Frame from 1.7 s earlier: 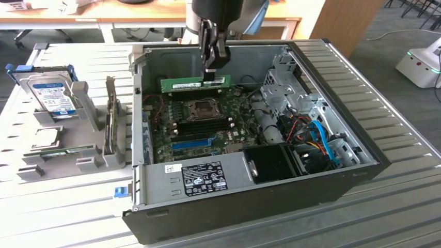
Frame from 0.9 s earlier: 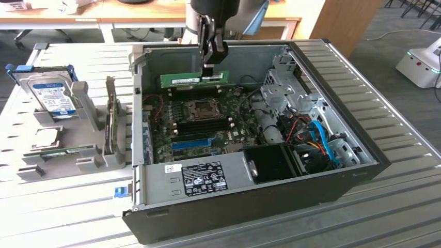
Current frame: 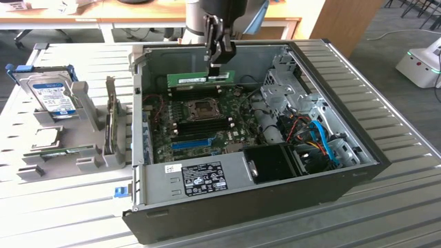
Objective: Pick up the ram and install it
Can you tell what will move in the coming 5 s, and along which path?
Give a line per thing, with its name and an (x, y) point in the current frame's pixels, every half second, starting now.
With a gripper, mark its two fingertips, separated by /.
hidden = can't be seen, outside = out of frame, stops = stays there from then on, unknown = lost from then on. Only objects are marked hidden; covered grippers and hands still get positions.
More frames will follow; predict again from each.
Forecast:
green RAM stick: (201, 79) (203, 80) (204, 82) (206, 83) (207, 84) (207, 86) (207, 88) stops
black robot gripper: (214, 76)/(213, 73) (215, 77)/(214, 74) (217, 78)/(216, 76) (218, 80)/(217, 77) (219, 81)/(219, 78) (219, 83)/(219, 80) (219, 86)/(218, 83) stops

